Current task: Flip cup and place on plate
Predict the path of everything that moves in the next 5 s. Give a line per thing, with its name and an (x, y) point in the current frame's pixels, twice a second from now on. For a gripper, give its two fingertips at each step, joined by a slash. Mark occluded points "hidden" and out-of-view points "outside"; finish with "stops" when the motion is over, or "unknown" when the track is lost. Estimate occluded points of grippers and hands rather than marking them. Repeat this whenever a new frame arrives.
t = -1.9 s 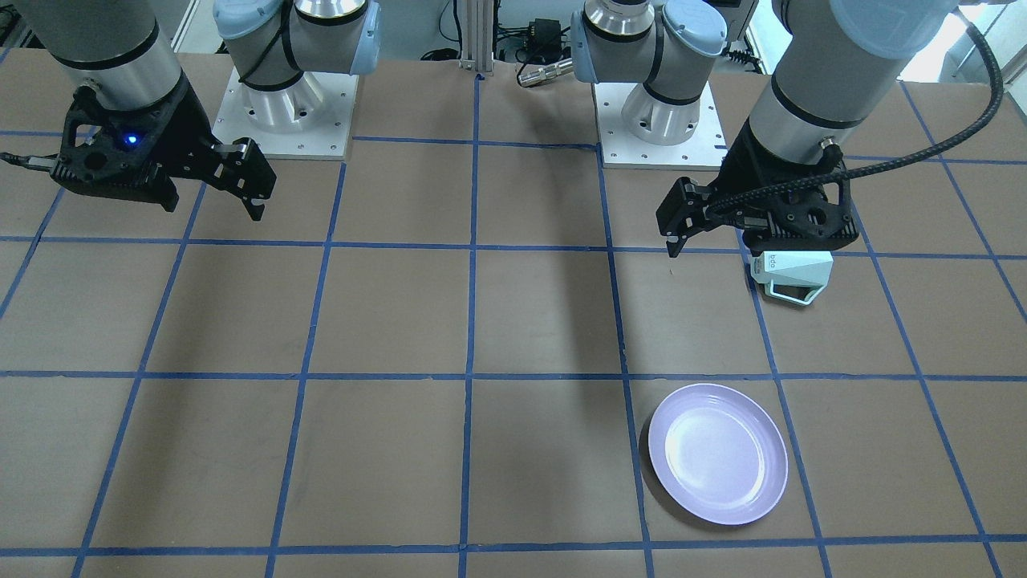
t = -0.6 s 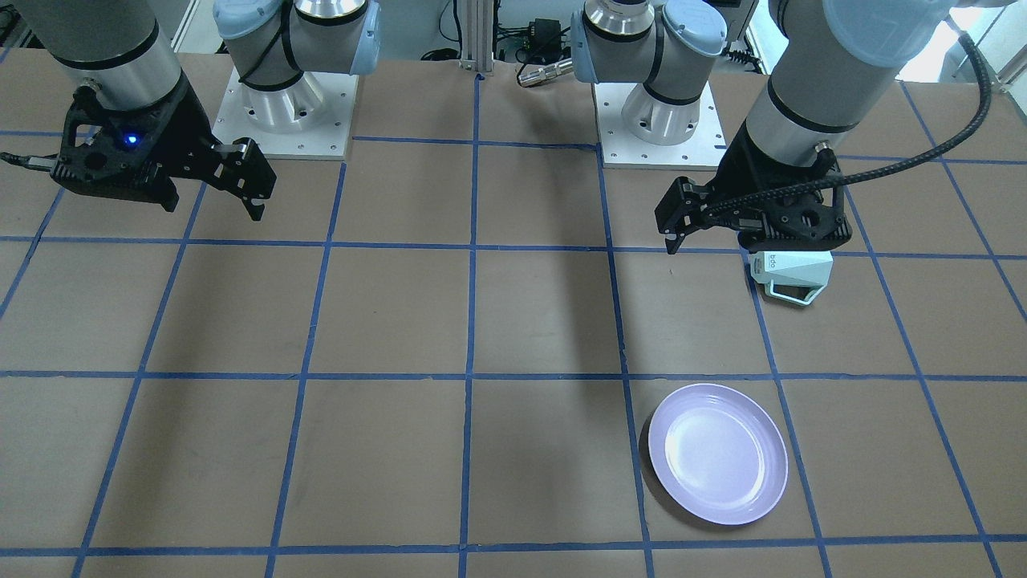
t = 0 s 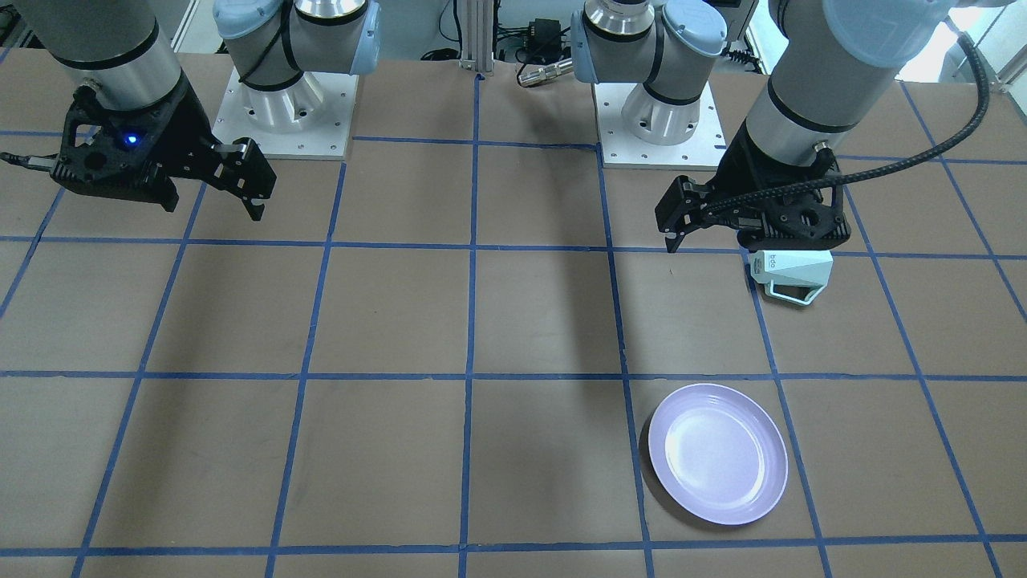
robot's left gripper: (745, 248)/(671, 248) (750, 249)/(677, 250) (782, 248)/(711, 254) (834, 249)/(769, 260) (905, 246)/(844, 253) (934, 241)/(886, 241) (919, 246)/(881, 240) (881, 258)/(852, 245) (845, 260)/(823, 245) (822, 263)/(803, 248) (808, 265)/(793, 250)

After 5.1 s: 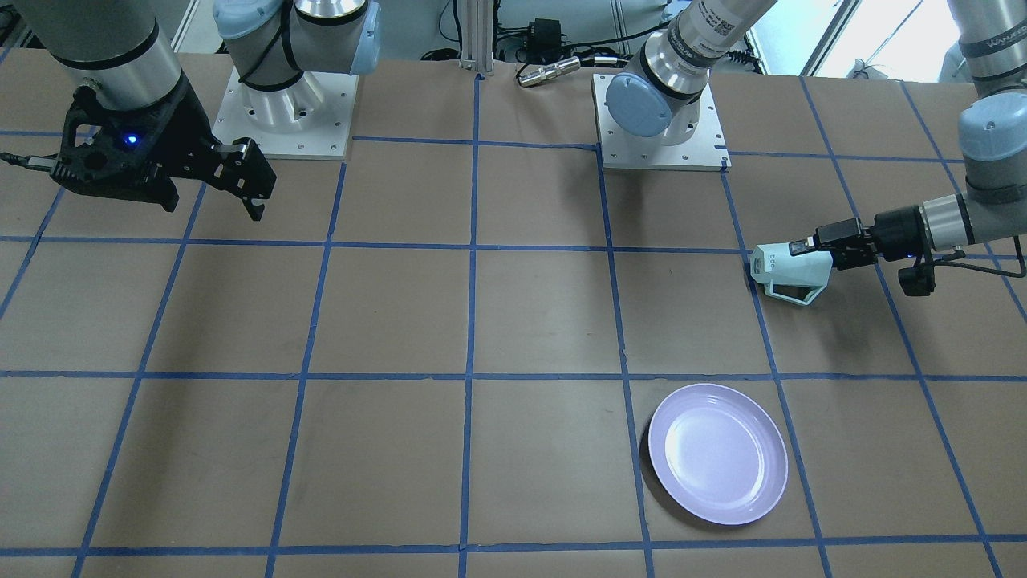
mint green faceted cup: (793, 268) (812, 266) (831, 264) (855, 266) (888, 274) (886, 300) (872, 329) (818, 366) (764, 402) (746, 417) (735, 428)
robot's left gripper: (806, 265)/(791, 249) (794, 259)/(790, 255) (817, 259)/(815, 258) (860, 261)/(857, 261) (884, 268)/(881, 267) (885, 283)/(879, 283) (853, 319)/(846, 319) (791, 348)/(783, 347) (743, 377)/(736, 375) (723, 404)/(716, 401) (716, 413)/(709, 410)

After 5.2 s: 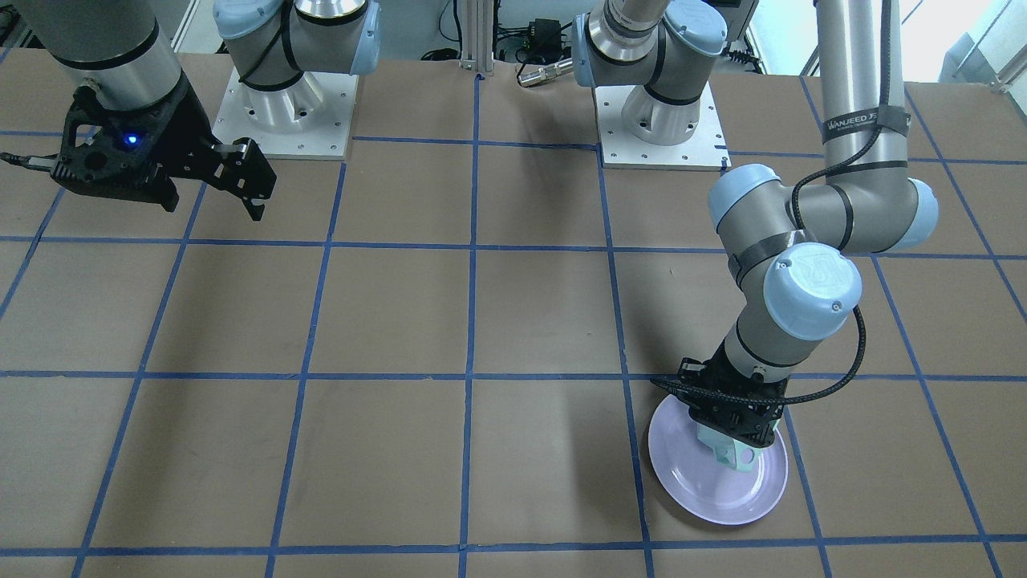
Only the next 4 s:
robot's left gripper: (714, 414)/(707, 411) (722, 418)/(698, 408) (744, 417)/(691, 395) (769, 386)/(698, 370) (784, 339)/(708, 335) (780, 294)/(704, 297) (756, 274)/(680, 273) (755, 266)/(679, 265) (756, 262)/(680, 261)

